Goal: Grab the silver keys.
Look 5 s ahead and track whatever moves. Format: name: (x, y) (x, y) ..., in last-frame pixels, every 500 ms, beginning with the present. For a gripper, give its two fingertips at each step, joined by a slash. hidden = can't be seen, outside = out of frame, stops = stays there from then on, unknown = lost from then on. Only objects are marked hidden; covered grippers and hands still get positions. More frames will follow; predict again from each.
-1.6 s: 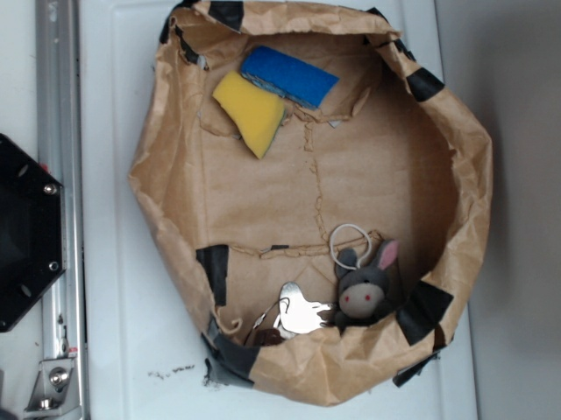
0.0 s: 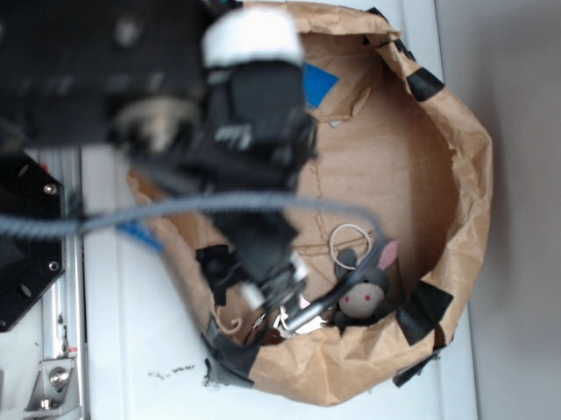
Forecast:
black robot gripper: (180, 198)/(256, 291) (209, 181)/(282, 268) (238, 165)/(309, 245) (265, 164)/(329, 229) (266, 178)/(320, 236) (260, 197)/(305, 252) (253, 171)/(300, 231) (238, 120)/(293, 189) (229, 137)/(281, 207) (237, 153)/(291, 219) (243, 161)/(295, 226)

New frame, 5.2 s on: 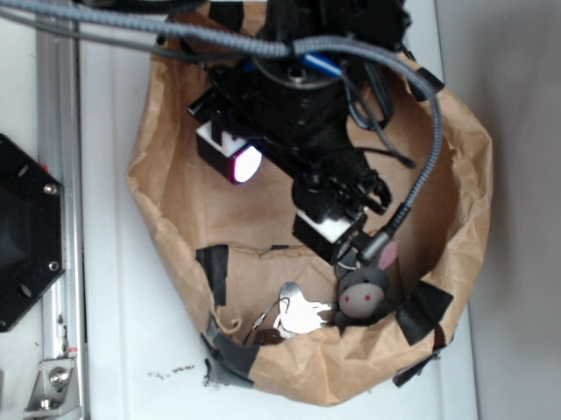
silver keys: (295, 314) (295, 314) (295, 314) (295, 314) (295, 314) (295, 314) hidden hidden hidden (250, 235) (256, 226)
black robot gripper: (247, 165)/(299, 228) (246, 200)/(295, 255) (242, 218)/(289, 274) (239, 224)/(287, 280) (237, 243)/(280, 300) (238, 267)/(279, 324) (253, 288)/(290, 335) (257, 301)/(286, 331) (259, 307)/(282, 327) (232, 230)/(247, 247) (238, 210)/(252, 227)

